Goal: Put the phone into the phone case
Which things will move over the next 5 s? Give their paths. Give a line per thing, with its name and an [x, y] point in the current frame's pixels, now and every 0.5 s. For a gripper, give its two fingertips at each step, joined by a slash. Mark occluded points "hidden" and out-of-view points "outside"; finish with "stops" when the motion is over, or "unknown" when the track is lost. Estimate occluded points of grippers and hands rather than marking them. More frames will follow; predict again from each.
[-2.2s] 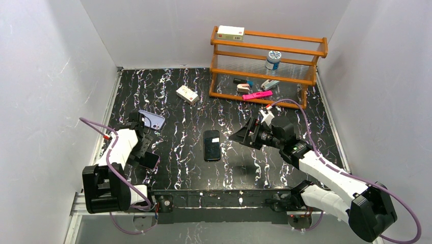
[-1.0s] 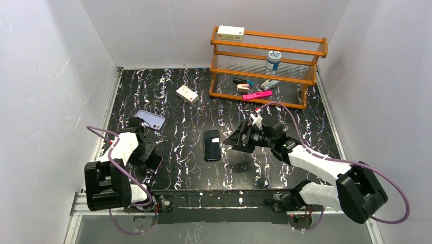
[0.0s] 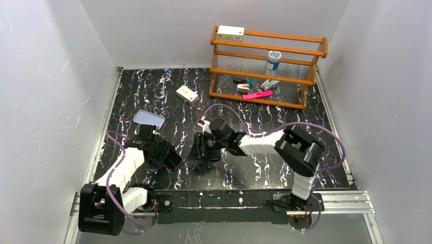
black phone with purple edge: [170, 157] [171, 158] [172, 158] [176, 154] [195, 133] [213, 129] [220, 126] stops
lavender phone case: [149, 119] [149, 119] [149, 119] [149, 120] [150, 122] [150, 122] [149, 122] [150, 128] [163, 141] [170, 140] [175, 140]
robot's left gripper: [167, 164]/[174, 151] [169, 165]/[176, 152] [169, 165]/[176, 152] [165, 151]/[177, 136] [152, 124]/[166, 117] [158, 121]/[166, 119] [159, 126]/[165, 125] [164, 127]/[165, 127] [179, 132]/[179, 132] [181, 128]/[181, 127] [182, 123]/[184, 109]
robot's right gripper: [187, 159]/[192, 158] [181, 164]/[185, 163] [180, 162]/[181, 162] [185, 158]/[185, 158] [204, 142]/[204, 142] [222, 140]/[222, 140] [227, 139]/[227, 139] stops

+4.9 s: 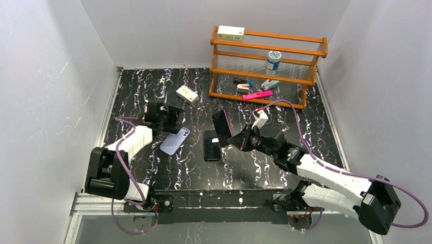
black phone with purple edge: [222, 128] [222, 128] [221, 130] [220, 132] [216, 132] [203, 132] [193, 133] [190, 138] stops
lavender phone case: [175, 140] [175, 140] [175, 140] [183, 141] [189, 143] stops
robot's left gripper: [182, 124]/[183, 111] [166, 122]/[177, 115] [163, 138]/[172, 136] [173, 146]/[177, 145] [181, 150]/[188, 145] [171, 138]/[174, 132] [173, 145]/[177, 137] [176, 146]/[180, 137] [177, 145]/[180, 137] stops
robot's right gripper: [229, 140]/[229, 140] [229, 140]/[229, 140] [228, 142]/[228, 142] [228, 142]/[228, 142] [224, 144]/[224, 144] [209, 139]/[209, 139] [200, 141]/[200, 141] [197, 145]/[197, 145] stops

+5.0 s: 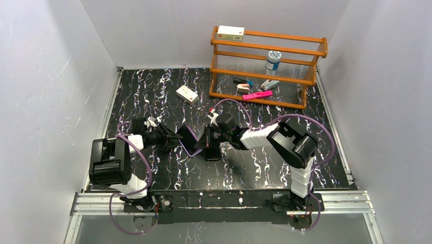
robot's right gripper: [196, 147]/[196, 147] [196, 147]/[196, 147] [196, 147]/[197, 147] [200, 144]/[204, 144] [198, 139]/[201, 138] [199, 141]/[200, 141] [197, 141]/[197, 141] [194, 142]/[196, 142] [190, 142]/[197, 142] [186, 143]/[195, 143] [186, 141]/[193, 144]

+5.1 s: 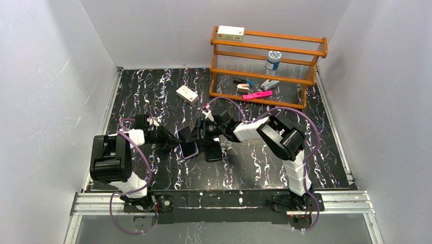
black phone with purple edge: [187, 142] [186, 141] [187, 141] [188, 139] [195, 129] [200, 124] [204, 129] [212, 141] [213, 141] [210, 137] [209, 124]
lavender phone case: [187, 143] [186, 142] [187, 141] [188, 140] [195, 129] [200, 124] [204, 129] [212, 141] [213, 141] [210, 137] [209, 124]
robot's left gripper: [180, 144]/[181, 141] [180, 144]/[181, 142] [180, 146]/[182, 142] [181, 147]/[185, 138] [186, 125]/[188, 114] [199, 118]/[199, 116] [204, 123]/[204, 122] [213, 135]/[213, 134] [213, 134]/[214, 134] [210, 132]/[211, 131] [208, 117]/[209, 116]
robot's right gripper: [186, 141]/[192, 144] [189, 142]/[191, 143] [190, 143]/[192, 144] [192, 140]/[192, 140] [202, 125]/[202, 125] [206, 127]/[206, 127] [214, 122]/[217, 122] [216, 123]/[218, 123] [222, 124]/[222, 124] [220, 124]/[223, 125] [214, 136]/[217, 139]

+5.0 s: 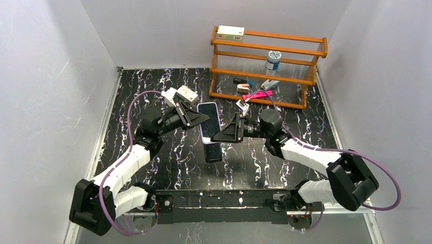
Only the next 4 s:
black phone with purple edge: [209, 123] [209, 124] [209, 129] [211, 135] [213, 138] [229, 143] [235, 149] stops
lavender phone case: [209, 123] [209, 124] [209, 129] [211, 135] [213, 138] [229, 143] [235, 149] stops
robot's left gripper: [208, 117]/[209, 116] [206, 120]/[207, 119] [207, 125]/[208, 124] [209, 129]/[210, 128] [204, 135]/[209, 131] [191, 137]/[205, 135] [185, 138]/[201, 138] [183, 138]/[199, 137] [183, 132]/[200, 130]
robot's right gripper: [214, 137]/[216, 139] [215, 141]/[215, 141] [216, 137]/[220, 140] [215, 136]/[217, 137] [219, 137]/[219, 137] [236, 144]/[236, 144] [241, 149]/[241, 149] [241, 144]/[247, 147] [242, 127]/[255, 130]

